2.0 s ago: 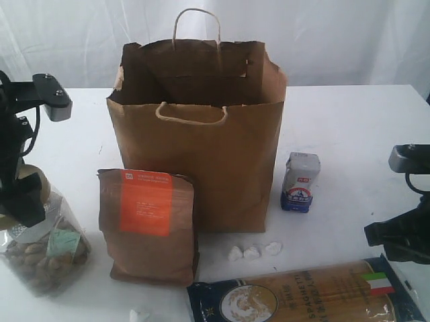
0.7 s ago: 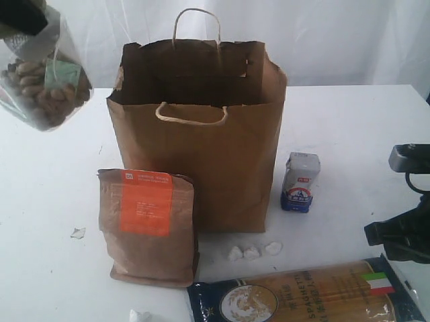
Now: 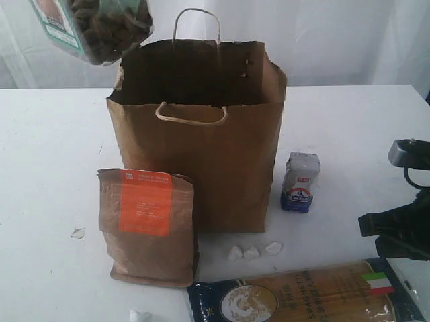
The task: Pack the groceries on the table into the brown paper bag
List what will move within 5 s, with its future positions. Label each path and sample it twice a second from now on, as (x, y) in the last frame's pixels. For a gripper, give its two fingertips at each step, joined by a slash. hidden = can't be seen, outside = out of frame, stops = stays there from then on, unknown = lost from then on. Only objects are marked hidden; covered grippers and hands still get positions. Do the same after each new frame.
clear nut jar with gold lid: (89, 5) (155, 8) (171, 19) (177, 36) (178, 48) (184, 60) (179, 73) (180, 84) (190, 92) stops
robot's left gripper: outside outside outside outside outside outside outside outside outside/(223, 11) stops
robot's right gripper: (380, 248)/(380, 248) (380, 245)/(380, 245) (381, 238)/(381, 238) (381, 238)/(381, 238) (381, 238)/(381, 238) (381, 238)/(381, 238) (380, 243)/(380, 243) (380, 246)/(380, 246) stops

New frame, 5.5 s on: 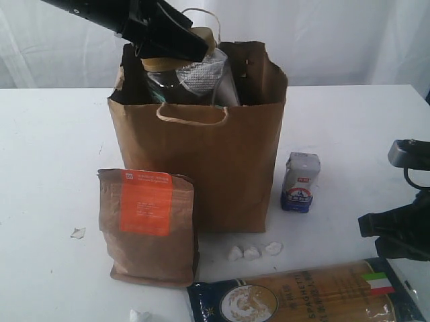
brown pouch with orange label: (149, 227) (149, 227) (149, 227) (149, 227) (149, 227) (149, 227) (149, 227) (149, 227) (148, 231) (175, 198) (149, 106)
robot's left gripper: outside/(223, 6) outside/(220, 6) outside outside outside outside outside outside outside outside outside
robot's right gripper: (380, 249)/(380, 249) (380, 249)/(380, 249) (380, 249)/(380, 249) (381, 235)/(381, 235) (382, 267)/(382, 267) (258, 252)/(259, 246) (225, 238)/(248, 190) (190, 219)/(211, 169) (157, 227)/(175, 188) (170, 174)/(170, 173) (137, 27)/(138, 26)

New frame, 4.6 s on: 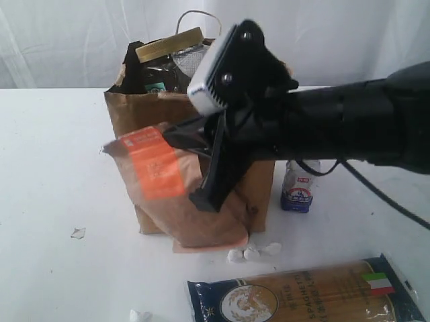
clear nut jar with gold lid: (187, 90) (188, 90) (189, 89) (189, 90) (189, 90) (188, 91) (187, 91) (173, 96) (170, 100) (172, 111) (172, 111)
brown pouch with orange label: (181, 190) (142, 85) (180, 23) (193, 7) (191, 2) (208, 8) (243, 26) (236, 46) (230, 56) hidden hidden
robot's right gripper: (166, 137)/(167, 137) outside outside outside outside outside outside outside outside outside outside

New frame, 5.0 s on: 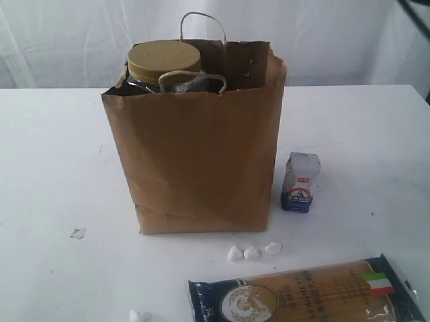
robot's right gripper: outside outside (344, 136)/(344, 136) (373, 212)/(373, 211) (356, 255)/(356, 255) (309, 291)/(311, 226) (316, 314)/(302, 242) outside/(301, 258) outside/(307, 277) outside/(292, 265) outside/(299, 304)

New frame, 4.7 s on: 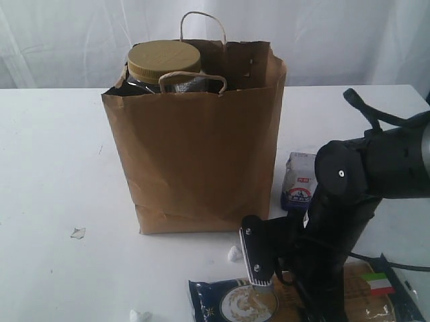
spaghetti packet: (306, 299) (310, 310) (312, 319) (306, 311) (289, 297) (277, 240) (251, 122) (228, 23) (299, 7) (259, 13) (237, 16)
robot's right gripper: outside/(287, 274) outside/(307, 317) outside outside/(334, 317) (301, 321)/(304, 307) (270, 279)/(279, 267) (239, 72)/(252, 70) outside outside outside outside

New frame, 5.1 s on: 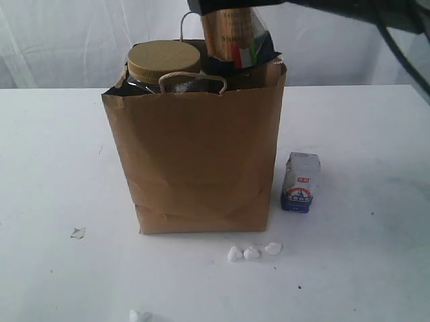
spaghetti packet: (232, 17) (222, 38) (217, 53) (218, 63) (218, 84) (218, 99) stops
robot's right gripper: outside outside (199, 26)/(213, 18) (211, 58)/(234, 47) (202, 61)/(239, 43) (216, 6)/outside outside outside (367, 175)/(377, 172) (307, 142)/(348, 138) (288, 154)/(326, 156)

